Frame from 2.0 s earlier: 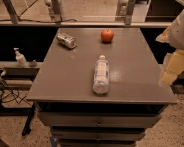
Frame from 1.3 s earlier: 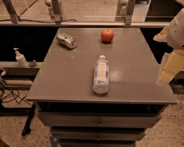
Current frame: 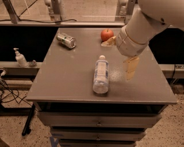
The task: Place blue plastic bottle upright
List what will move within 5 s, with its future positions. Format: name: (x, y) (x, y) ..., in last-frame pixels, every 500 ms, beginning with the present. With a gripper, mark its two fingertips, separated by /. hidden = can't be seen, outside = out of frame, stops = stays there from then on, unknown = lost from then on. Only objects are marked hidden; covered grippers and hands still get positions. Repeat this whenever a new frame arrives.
clear plastic bottle with blue and white label: (101, 75) (101, 75) (101, 75) (101, 75) (101, 75) (101, 75) (99, 74) (97, 73) (95, 68) (94, 60) (99, 58)
robot gripper: (101, 45)/(128, 81) (101, 45)/(129, 80) (97, 45)/(128, 76) (90, 52)/(123, 75) (86, 59)/(121, 75) (85, 64)/(117, 76) (89, 69)/(110, 75) (90, 69)/(107, 73) (88, 63)/(104, 68) (85, 56)/(103, 60) (88, 52)/(106, 55)

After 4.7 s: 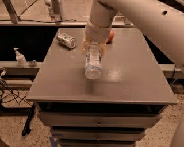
clear plastic bottle with blue and white label: (94, 58) (101, 58) (105, 48) (104, 37) (100, 31) (98, 32) (102, 32) (104, 32) (103, 34) (104, 36) (109, 39)
robot gripper: (84, 54)/(102, 57) (90, 52)/(108, 54) (93, 42)/(110, 44) (93, 31)/(106, 32) (89, 22)/(95, 22) (87, 24)/(93, 22) (91, 25)/(97, 22) (93, 27)/(99, 23) (93, 31)/(98, 24) (94, 35)/(100, 25) (99, 38)/(105, 27)

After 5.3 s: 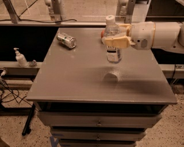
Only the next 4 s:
clear plastic bottle with blue and white label: (113, 40) (115, 45) (119, 51) (122, 54) (124, 56) (125, 56) stops
robot gripper: (103, 41)/(109, 29) (106, 45)/(112, 33) (110, 50)/(117, 39) (114, 53)/(121, 42) (116, 53)/(123, 44) (117, 56)/(126, 43) (117, 60)/(132, 41) (128, 56)/(143, 27) (144, 42)/(164, 7)

